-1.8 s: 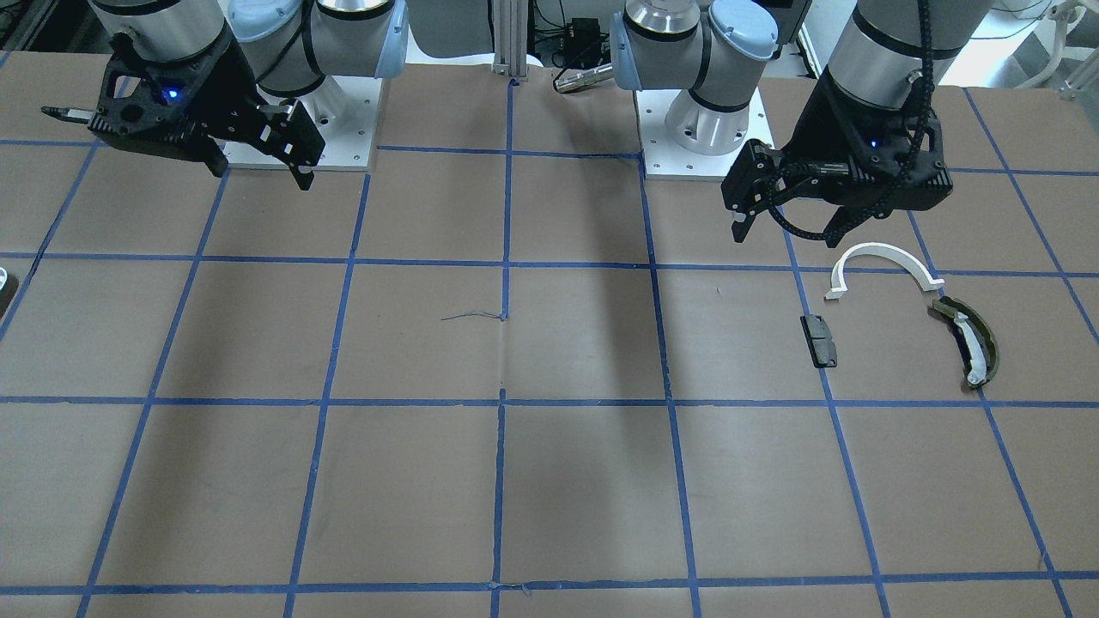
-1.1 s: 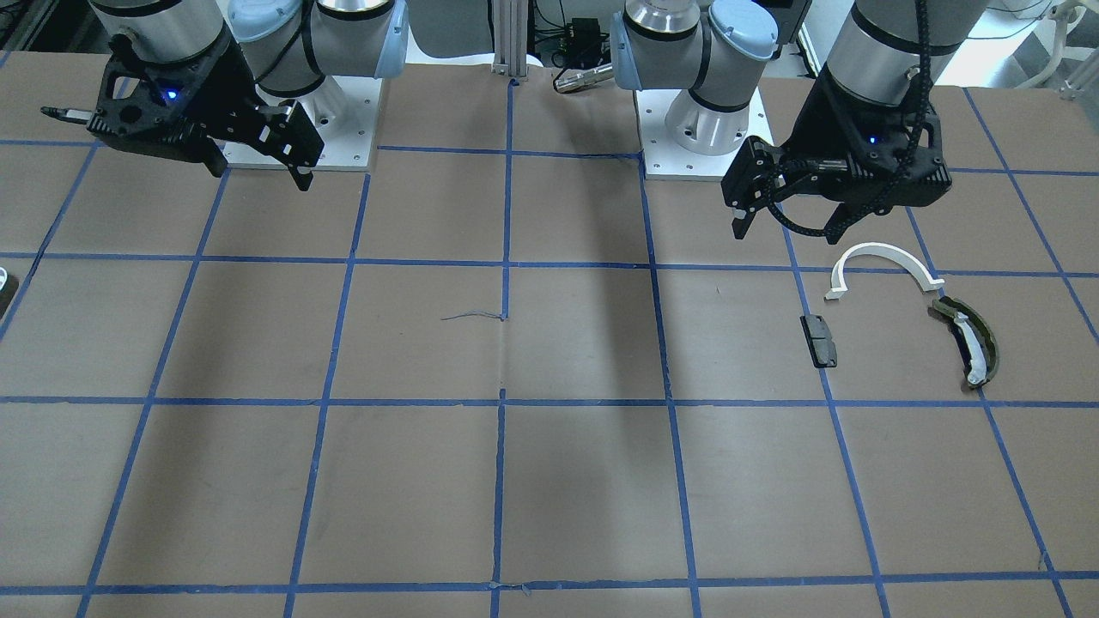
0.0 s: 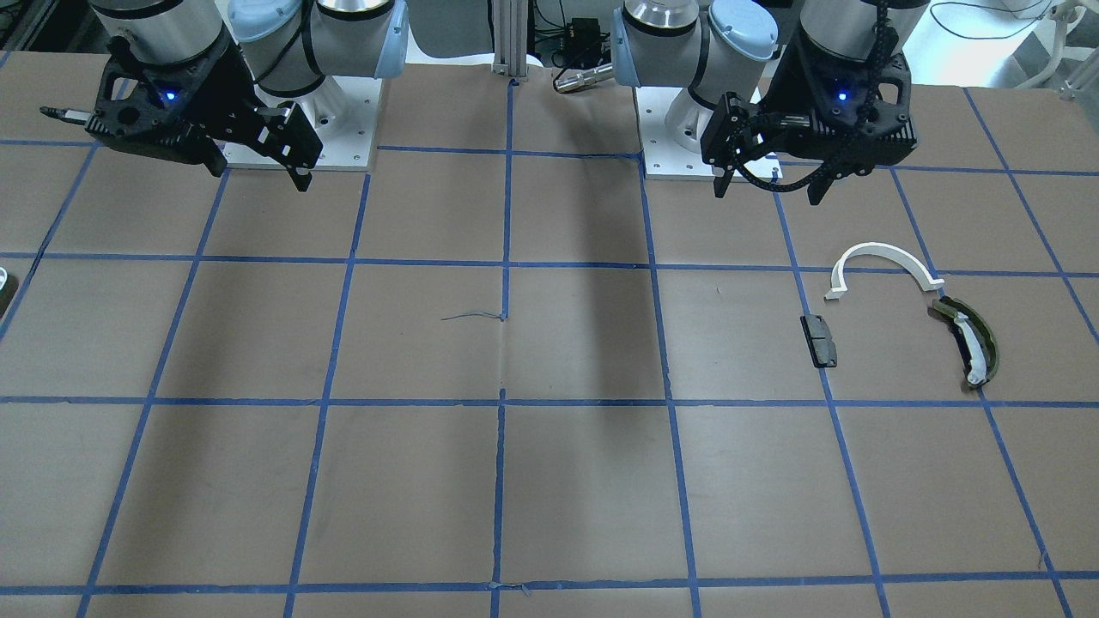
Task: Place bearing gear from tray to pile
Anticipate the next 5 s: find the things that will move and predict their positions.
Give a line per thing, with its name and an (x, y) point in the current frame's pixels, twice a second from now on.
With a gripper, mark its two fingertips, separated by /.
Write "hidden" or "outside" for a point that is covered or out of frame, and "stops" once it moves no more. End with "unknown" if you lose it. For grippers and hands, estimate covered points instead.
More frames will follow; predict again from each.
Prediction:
robot's right gripper: (303, 185)/(225, 171) (228, 198)/(152, 180) (74, 226)/(8, 201) outside outside outside outside outside outside outside outside

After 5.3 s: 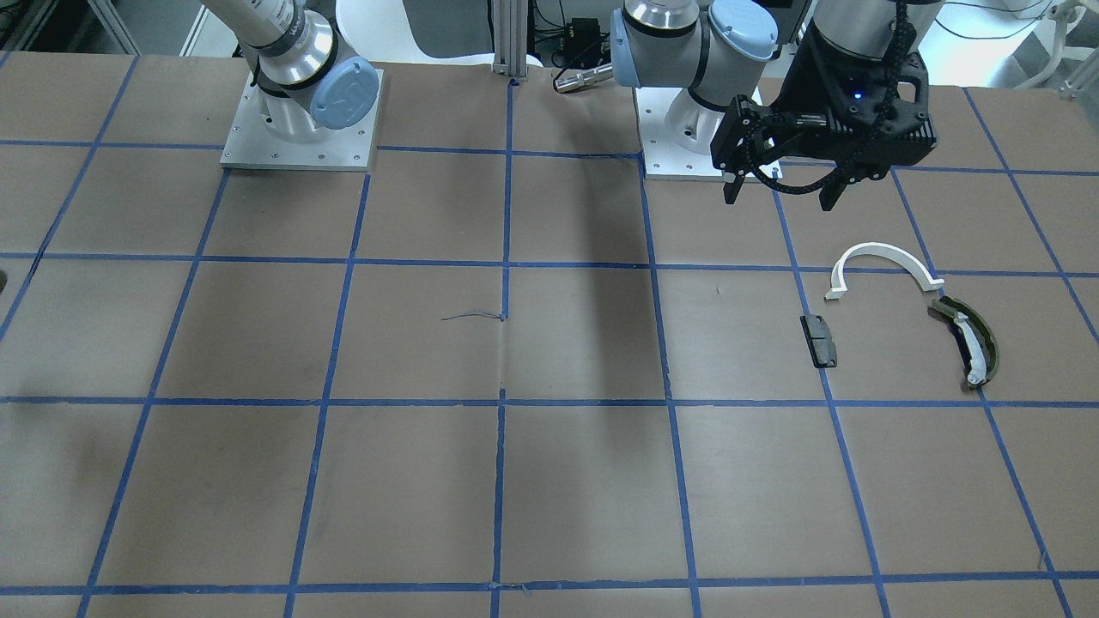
robot's left gripper: (818, 205)/(731, 199) (818, 206)/(731, 200) (818, 208)/(731, 201) (818, 209)/(731, 203) (818, 212)/(731, 205) (819, 210)/(732, 204) (820, 210)/(732, 204) (821, 210)/(733, 203) (823, 209)/(735, 203) (818, 211)/(731, 204) (775, 219)/(693, 211)
robot's right gripper: outside (114, 398)/(97, 395) (352, 385)/(336, 381) (474, 341)/(458, 338) (513, 333)/(498, 331) (526, 345)/(507, 342) (501, 368)/(440, 364) (283, 364)/(209, 360) (54, 326)/outside outside outside

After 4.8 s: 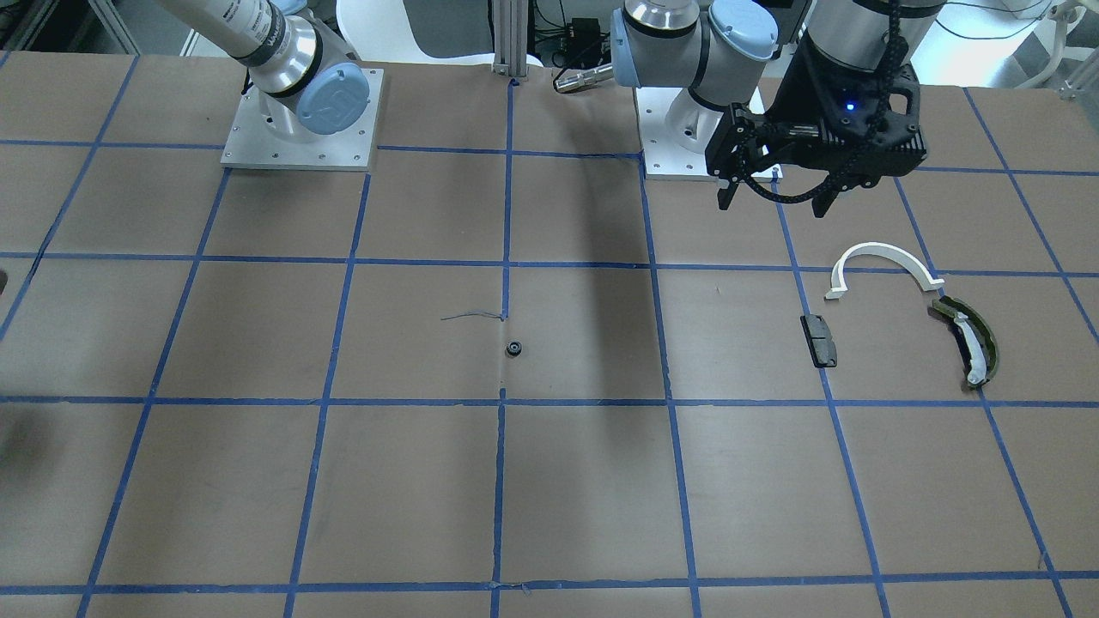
robot's left gripper: (809, 212)/(723, 205) (697, 245)/(623, 236) (599, 305)/(534, 301) (556, 332)/(496, 332) (545, 345)/(489, 348) (528, 348)/(503, 349) (544, 347)/(528, 348) (736, 369)/(719, 368) (901, 352)/(887, 350) (914, 348)/(896, 345) (923, 360)/(888, 355)
robot's right gripper: outside outside outside outside outside outside outside (51, 376)/(33, 373) (294, 376)/(277, 372) (469, 361)/(453, 358) (520, 358)/(506, 355)

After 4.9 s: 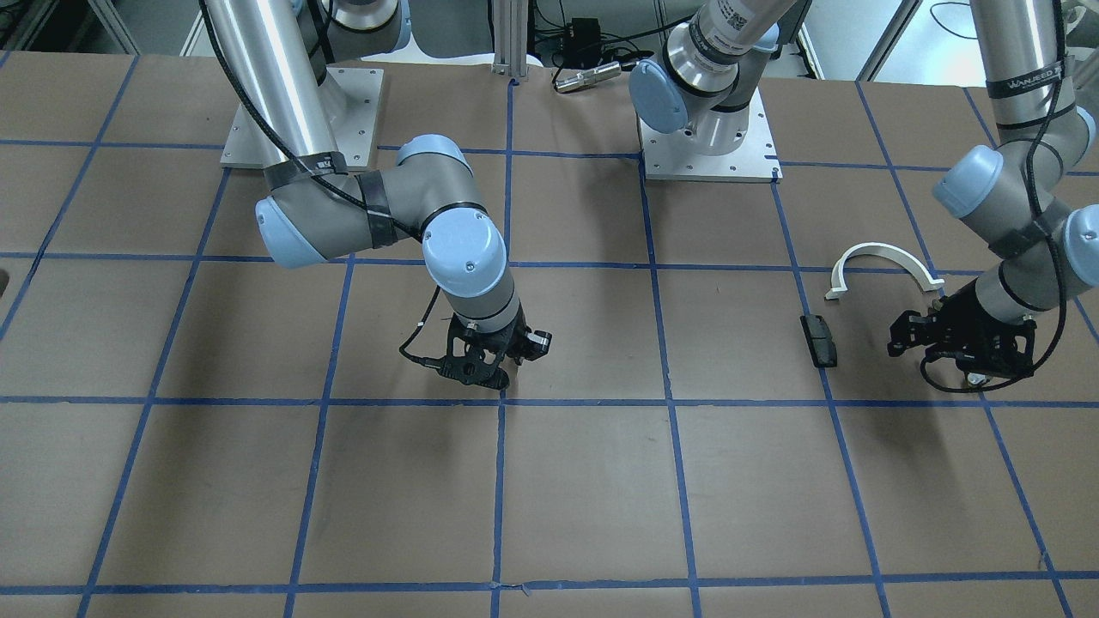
robot's left gripper: (921, 358)/(889, 353) (890, 361)/(846, 355) (784, 359)/(732, 357) (660, 348)/(610, 352) (561, 331)/(513, 337) (543, 340)/(498, 345) (537, 350)/(501, 354) (534, 350)/(519, 352) (657, 368)/(642, 368) (839, 366)/(823, 363) (896, 346)/(881, 344)
robot's right gripper: (517, 359)/(503, 355) (526, 354)/(512, 351) (526, 358)/(489, 350) (406, 333)/(339, 325) (274, 248)/(197, 242) (262, 218)/(179, 213) (290, 214)/(206, 210) (291, 220)/(207, 217) stops

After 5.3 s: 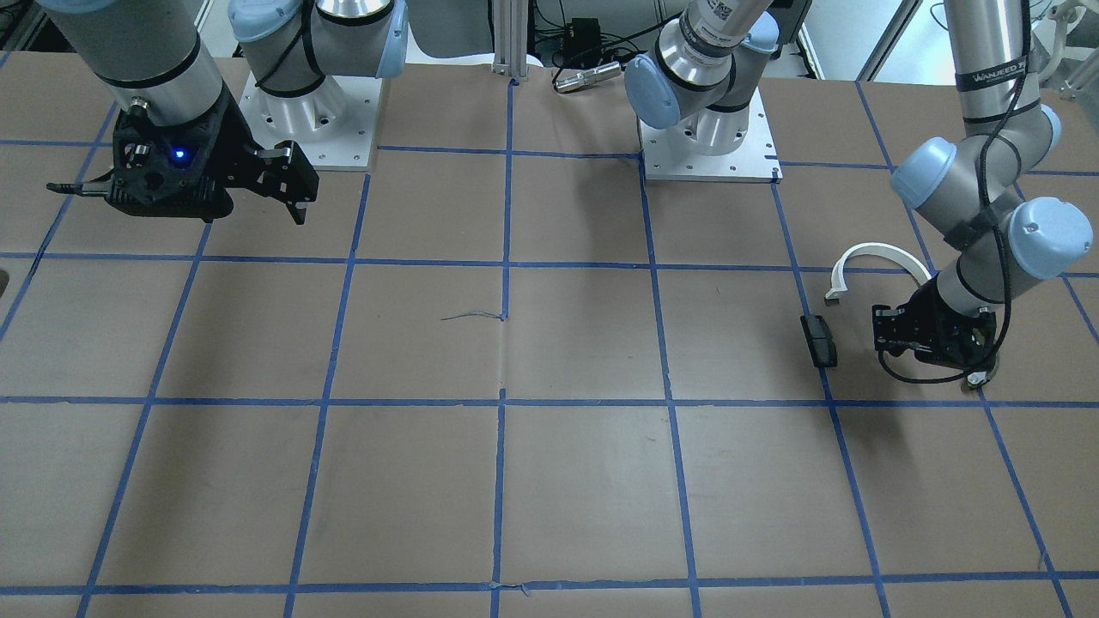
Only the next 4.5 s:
robot's left gripper: (891, 349)/(877, 346) (903, 354)/(873, 349) (902, 336)/(853, 328) (855, 267)/(786, 261) (772, 205)/(685, 205) (811, 198)/(723, 204) (841, 201)/(757, 211) stops

